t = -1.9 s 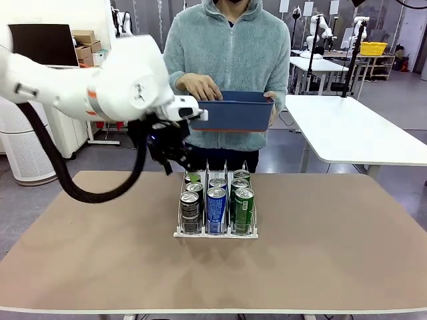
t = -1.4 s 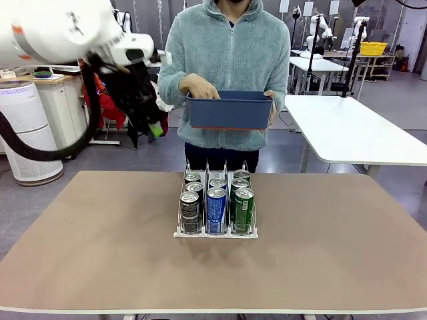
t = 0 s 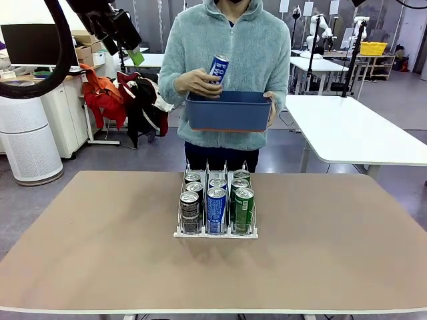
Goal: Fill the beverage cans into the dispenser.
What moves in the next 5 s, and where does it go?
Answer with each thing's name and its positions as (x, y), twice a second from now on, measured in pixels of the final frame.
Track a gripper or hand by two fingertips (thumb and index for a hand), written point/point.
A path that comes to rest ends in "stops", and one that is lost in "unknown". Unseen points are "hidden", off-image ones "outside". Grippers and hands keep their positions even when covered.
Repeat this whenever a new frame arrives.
blue and white Pocari Sweat can: (216, 74) (204, 64) (166, 77) (153, 86) (148, 91) (150, 91) (152, 90) (151, 91) stops
hand on the left: (207, 73)/(220, 79) (194, 67)/(206, 71) (172, 73)/(156, 82) (163, 79)/(139, 90) (158, 84)/(133, 97) (161, 84)/(134, 97) (164, 84)/(137, 96) (163, 84)/(135, 96) (161, 84)/(134, 95) stops
robot's left gripper: (140, 62)/(118, 53) (140, 62)/(118, 53) (140, 62)/(118, 53) (140, 62)/(118, 53) (140, 62)/(118, 53) (140, 62)/(118, 53) (139, 64)/(119, 54) (143, 70)/(124, 58) (145, 80)/(125, 69) (151, 89)/(131, 79) (153, 92)/(133, 83)

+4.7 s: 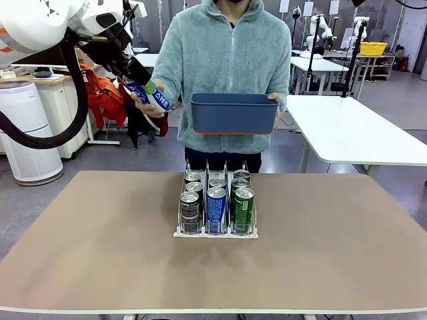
blue and white Pocari Sweat can: (148, 93) (148, 93) (148, 93) (148, 93) (147, 93) (147, 93) (147, 93) (147, 94) (147, 95) (148, 100) (154, 126)
hand on the left: (159, 83)/(132, 95) (159, 83)/(132, 95) (159, 83)/(132, 95) (159, 83)/(132, 95) (159, 83)/(131, 95) (159, 83)/(131, 95) (159, 83)/(131, 96) (144, 96)/(128, 115) (152, 101)/(145, 125) (192, 94)/(187, 119) (197, 94)/(191, 118)
robot's left gripper: (152, 91)/(133, 82) (153, 92)/(135, 84) (147, 90)/(145, 89) (151, 92)/(139, 86) (151, 92)/(139, 86) (151, 92)/(139, 86) (151, 92)/(139, 86) (151, 93)/(139, 87) (151, 93)/(139, 87) (151, 94)/(139, 89) (158, 109)/(144, 105)

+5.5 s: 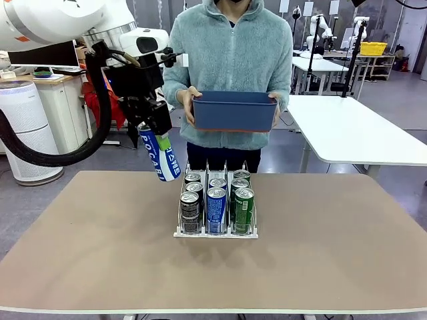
blue and white Pocari Sweat can: (159, 152) (161, 153) (169, 156) (202, 165) (210, 185) (212, 198) (211, 201) (212, 204) (213, 207) (211, 203) (210, 197)
blue and white Pocari Sweat can: (216, 211) (216, 211) (216, 211) (216, 211) (216, 211) (216, 211) (216, 210) (217, 208) (217, 206) (217, 200) (217, 192)
robot's left gripper: (165, 147)/(151, 142) (165, 149)/(152, 143) (176, 151)/(161, 146) (208, 162)/(192, 155) (219, 187)/(204, 178) (218, 200)/(205, 189) (215, 201)/(204, 191) (217, 205)/(205, 195) (219, 207)/(206, 198) (216, 206)/(205, 198) (216, 197)/(205, 190)

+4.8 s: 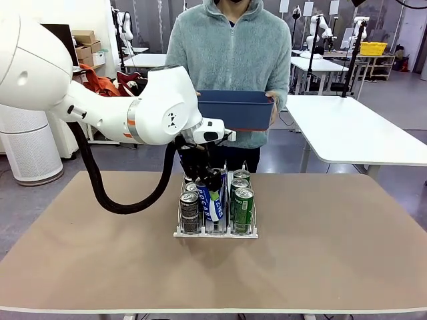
blue and white Pocari Sweat can: (209, 199) (212, 198) (214, 203) (215, 208) (216, 211) stops
robot's left gripper: (215, 200)/(204, 192) (218, 195)/(207, 188) (220, 204)/(210, 195) (220, 210)/(211, 200) (220, 212)/(211, 202) (223, 208)/(207, 193) (223, 202)/(206, 186) (223, 203)/(207, 188) (224, 201)/(207, 186) (208, 168)/(193, 152) (164, 110)/(148, 96)

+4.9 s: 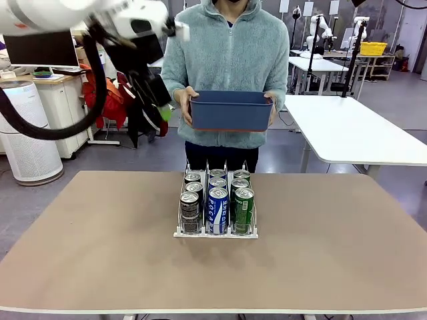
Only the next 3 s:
robot's left gripper: (169, 121)/(153, 106) (153, 81)/(135, 67) (152, 73)/(134, 58) (152, 62)/(133, 46) (147, 26)/(126, 10) (147, 22)/(125, 7) (146, 22)/(125, 7)

